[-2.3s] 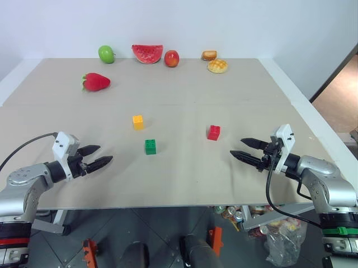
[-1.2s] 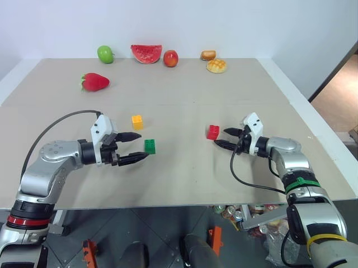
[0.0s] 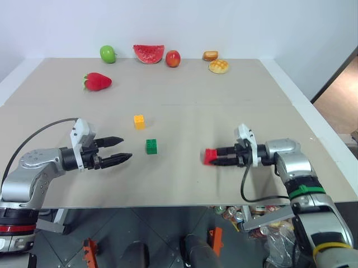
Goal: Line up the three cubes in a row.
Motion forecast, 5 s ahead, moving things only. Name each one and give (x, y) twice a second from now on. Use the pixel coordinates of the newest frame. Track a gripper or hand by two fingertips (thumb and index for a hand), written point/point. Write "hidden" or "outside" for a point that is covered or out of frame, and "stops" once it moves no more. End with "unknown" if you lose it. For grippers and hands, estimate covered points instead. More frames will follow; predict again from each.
red cube: (210, 157) (203, 153) (198, 154) (198, 157) (198, 157) (200, 158) stops
green cube: (150, 147) (148, 147) (147, 147) (147, 147) (147, 147) (149, 146) (151, 147) (163, 151) (182, 156) (177, 157) (176, 157)
left gripper: (124, 140)/(133, 155) (122, 139)/(130, 154) (121, 138)/(129, 152) (119, 144)/(128, 159) (124, 148)/(132, 163) (137, 145)/(143, 160) (147, 145)/(151, 156) (161, 148)/(164, 157) (180, 153)/(182, 163) (175, 153)/(176, 163) (173, 153)/(175, 163)
right gripper: (211, 152)/(209, 162) (204, 148)/(202, 158) (199, 148)/(197, 159) (199, 151)/(198, 167) (209, 132)/(208, 153) (212, 125)/(209, 147) (211, 128)/(208, 149) (222, 133)/(217, 154) (237, 142)/(232, 162) (240, 142)/(234, 161) (239, 140)/(233, 158)
human hand: outside outside (266, 236)/(264, 245) outside (287, 220)/(288, 227) (295, 225)/(297, 233) (300, 225)/(301, 233) outside outside outside outside

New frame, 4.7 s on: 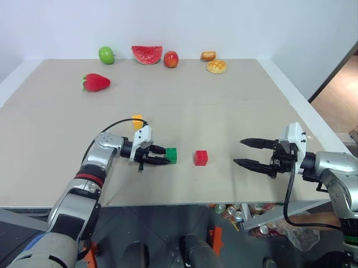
green cube: (171, 156) (178, 158) stops
left gripper: (169, 151)/(171, 162) (176, 154)/(178, 164) (175, 151)/(176, 169) (159, 147)/(162, 166) (123, 137)/(135, 152) (129, 122)/(147, 131) (131, 120)/(149, 128) (131, 119)/(150, 127) (133, 119)/(150, 125) (137, 119)/(149, 123) (139, 121)/(149, 126)
right gripper: (239, 141)/(233, 160) (238, 138)/(232, 157) (238, 138)/(232, 157) (234, 135)/(227, 153) (223, 117)/(214, 135) (215, 119)/(206, 137) (214, 119)/(205, 137) (213, 118)/(204, 136) (210, 116)/(202, 134) (211, 116)/(202, 135) (213, 119)/(204, 137)

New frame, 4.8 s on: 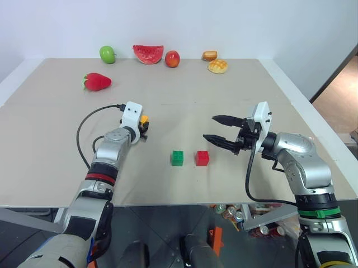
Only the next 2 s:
yellow cube: (142, 122) (142, 128) (142, 144) (146, 155) (148, 157)
left gripper: (138, 119)/(149, 122) (142, 125)/(149, 133) (144, 140)/(149, 152) (148, 150)/(152, 162) (150, 151)/(154, 164)
right gripper: (211, 117)/(202, 135) (215, 123)/(206, 141) (219, 130)/(212, 148) (224, 137)/(217, 155) (225, 139)/(219, 157)

